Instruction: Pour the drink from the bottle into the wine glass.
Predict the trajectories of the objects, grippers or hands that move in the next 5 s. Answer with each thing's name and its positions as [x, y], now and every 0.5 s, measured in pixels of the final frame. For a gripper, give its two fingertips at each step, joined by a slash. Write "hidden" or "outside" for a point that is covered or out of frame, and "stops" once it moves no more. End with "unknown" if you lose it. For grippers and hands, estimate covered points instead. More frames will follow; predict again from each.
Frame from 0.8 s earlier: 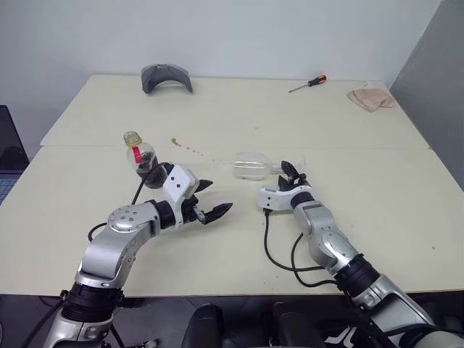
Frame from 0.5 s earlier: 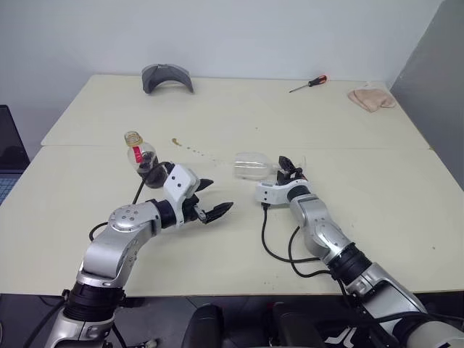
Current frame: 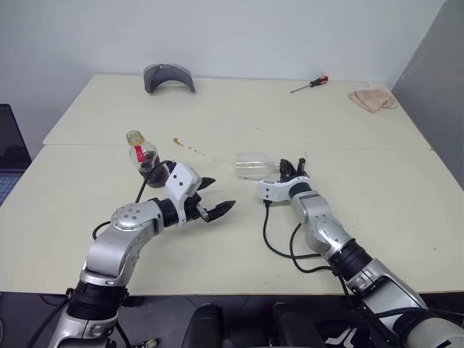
clear wine glass: [268, 166] [258, 153] [248, 148] [244, 153] [248, 159] [251, 163] [257, 166] stops
plastic bottle of dark drink: [146, 161] [146, 161] [146, 161] [146, 161] [146, 161] [146, 161] [146, 161] [149, 160] [152, 159] [153, 159] [163, 158]
left gripper: [216, 180]/[236, 201] [203, 180]/[224, 199] [196, 179]/[218, 198] [190, 172]/[212, 192] [189, 168]/[210, 190] [195, 172]/[215, 194] [194, 172]/[214, 195] [158, 178]/[186, 192] [128, 179]/[163, 185] [136, 163]/[164, 164] [149, 156]/[174, 156]
right gripper: [281, 159]/[302, 158] [263, 162]/[276, 160] [247, 165]/[256, 163] [241, 168]/[250, 166] [244, 173]/[253, 171] [242, 186]/[259, 175] [240, 196]/[264, 181] [250, 213]/[269, 189] [257, 226]/[272, 196] [253, 226]/[268, 194] [252, 221]/[269, 189]

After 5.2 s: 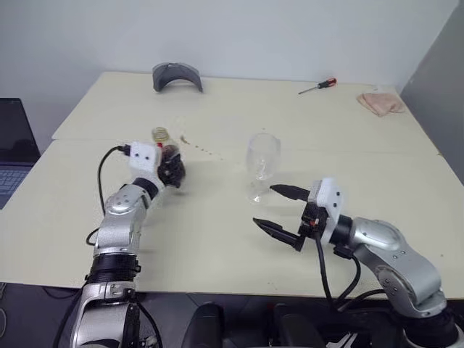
plastic bottle of dark drink: [168, 157] [214, 116] [232, 117] [238, 111] [239, 107] [239, 102] [238, 102] [237, 105] [237, 108] [200, 129] [160, 135]
left gripper: [155, 154]/[179, 154] [202, 112]/[222, 124] [223, 119]/[235, 104] [231, 118]/[246, 100] [234, 115]/[248, 96] [234, 110]/[247, 92] [233, 110]/[246, 92] [231, 112]/[244, 93] [229, 113]/[242, 95] [189, 132]/[208, 122] [146, 136]/[171, 136]
right gripper: [252, 218]/[270, 187] [266, 198]/[289, 171] [268, 178]/[294, 156] [264, 181]/[289, 159] [263, 181]/[288, 159] [260, 181]/[286, 159] [258, 183]/[284, 161] [258, 184]/[283, 161] [257, 185]/[281, 162] [254, 193]/[277, 167] [252, 202]/[273, 173]

